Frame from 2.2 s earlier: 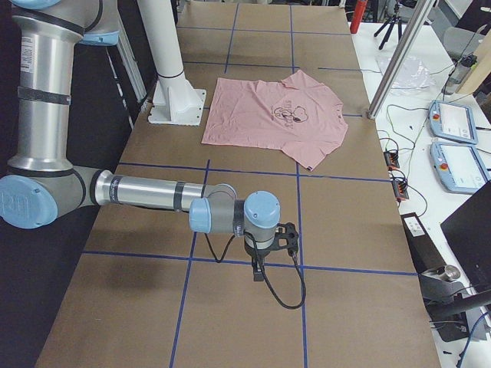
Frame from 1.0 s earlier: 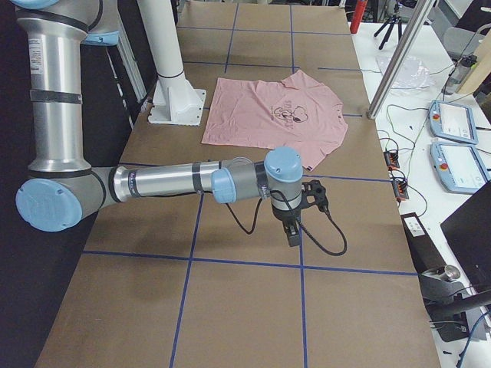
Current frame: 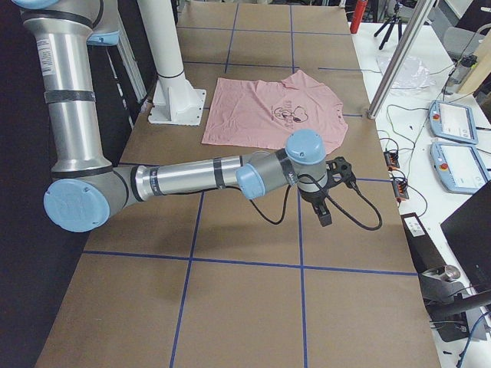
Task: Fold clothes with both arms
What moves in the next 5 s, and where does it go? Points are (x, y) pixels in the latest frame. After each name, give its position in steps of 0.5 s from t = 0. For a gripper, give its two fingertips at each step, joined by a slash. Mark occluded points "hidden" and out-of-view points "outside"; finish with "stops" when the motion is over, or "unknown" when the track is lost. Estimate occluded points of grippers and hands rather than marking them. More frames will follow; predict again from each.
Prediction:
robot's right gripper: (318, 190)/(328, 214) (327, 157)/(332, 178) (323, 149)/(325, 162) (316, 152)/(317, 162) (313, 159)/(314, 168) (312, 163)/(313, 171) (311, 164)/(312, 172) (312, 167)/(312, 168) (315, 150)/(315, 151) (313, 128)/(313, 129) (312, 123)/(312, 125)

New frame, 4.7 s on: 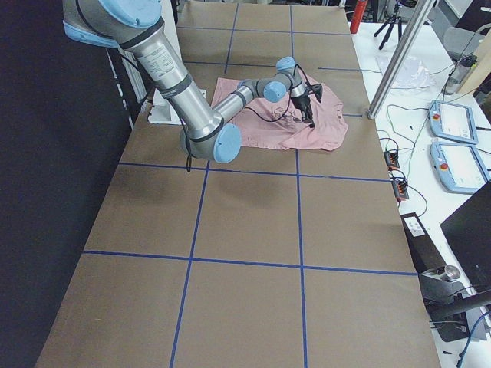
robot's left gripper: outside/(300, 1) outside/(300, 1) (306, 4)/(299, 10) (310, 20)/(305, 25) (312, 43)/(310, 47) (309, 62)/(308, 66) (304, 69)/(304, 73) (301, 72)/(301, 76) (300, 75)/(300, 76) (301, 75)/(301, 75) (302, 80)/(302, 81)
robot's right gripper: (313, 127)/(313, 127) (313, 119)/(312, 123) (318, 106)/(320, 117) (324, 109)/(330, 124) (318, 145)/(329, 165) (311, 160)/(323, 181) stops

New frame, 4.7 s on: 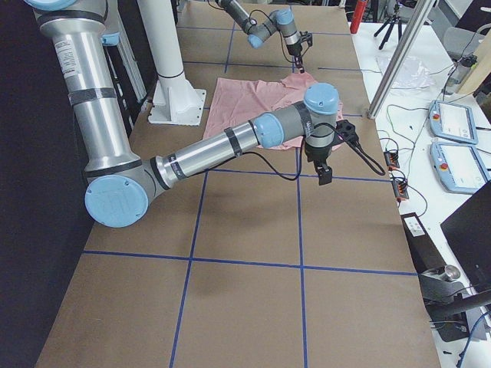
robot's left gripper: (302, 75)/(302, 75) (304, 85)/(304, 85) (306, 91)/(306, 94) (298, 76)/(296, 85) (286, 62)/(282, 70) (265, 59)/(262, 65) (241, 65)/(238, 70) (224, 74)/(223, 80) (222, 78)/(222, 83) stops
robot's right gripper: (311, 162)/(322, 183) (311, 162)/(322, 183) (312, 161)/(323, 182) (308, 146)/(316, 167) (276, 117)/(278, 136) (245, 106)/(243, 122) (225, 107)/(221, 122) (214, 106)/(210, 121) stops

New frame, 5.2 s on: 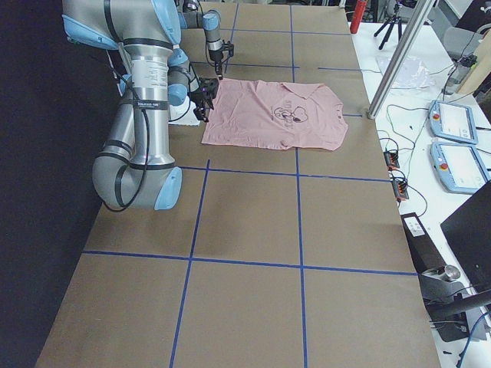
robot's left gripper: (221, 81)/(221, 82) (221, 81)/(221, 81) (220, 82)/(220, 82) (220, 82)/(220, 82) (220, 82)/(220, 82) (220, 82)/(220, 82) (220, 82)/(220, 82) (219, 80)/(219, 80) (209, 55)/(209, 55) (218, 32)/(218, 32) (257, 43)/(257, 43)
robot's right gripper: (211, 107)/(208, 122) (212, 114)/(208, 128) (212, 129)/(207, 140) (209, 135)/(206, 143) (208, 138)/(205, 144) (208, 141)/(205, 146) (206, 142)/(206, 143) (205, 140)/(205, 141) (202, 122)/(202, 122) (205, 102)/(205, 103) (246, 100)/(246, 100)

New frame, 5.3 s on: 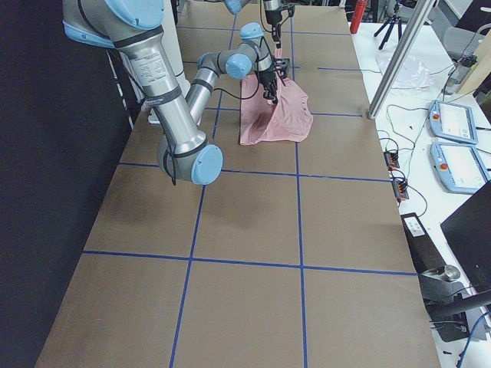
robot's left gripper: (278, 50)/(278, 50) (293, 62)/(293, 63) (297, 71)/(297, 71) (295, 73)/(295, 73) (296, 69)/(295, 74) (281, 58)/(278, 65) (255, 66)/(254, 73) (248, 75)/(247, 80) (246, 80)/(245, 84) stops
robot's right gripper: (275, 103)/(275, 103) (300, 115)/(300, 116) (310, 129)/(310, 130) (310, 134)/(310, 134) (312, 129)/(311, 136) (306, 122)/(306, 135) stops

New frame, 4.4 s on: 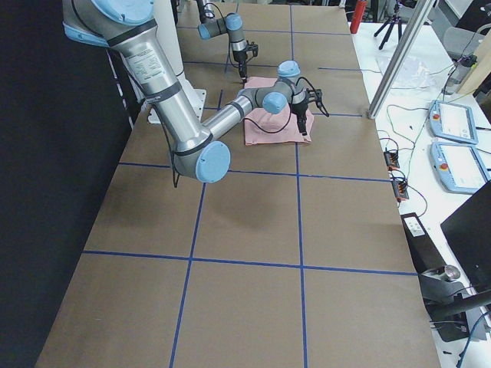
pink T-shirt: (278, 110) (278, 110) (278, 110) (281, 107) (287, 103) (293, 99) (298, 97) (303, 95) stops
robot's left gripper: (246, 82)/(245, 84) (246, 80)/(245, 83) (246, 81)/(246, 84) (246, 82)/(246, 82) (256, 76)/(256, 76) (288, 65)/(288, 65) (323, 65)/(323, 65) (333, 64)/(333, 67) (333, 56)/(330, 66) stops
robot's right gripper: (305, 121)/(305, 135) (305, 121)/(305, 135) (305, 121)/(305, 135) (305, 121)/(305, 135) (305, 121)/(305, 135) (305, 121)/(305, 135) (305, 121)/(305, 135) (305, 118)/(305, 132) (305, 105)/(303, 117) (299, 102)/(297, 109) (295, 107)/(293, 112)

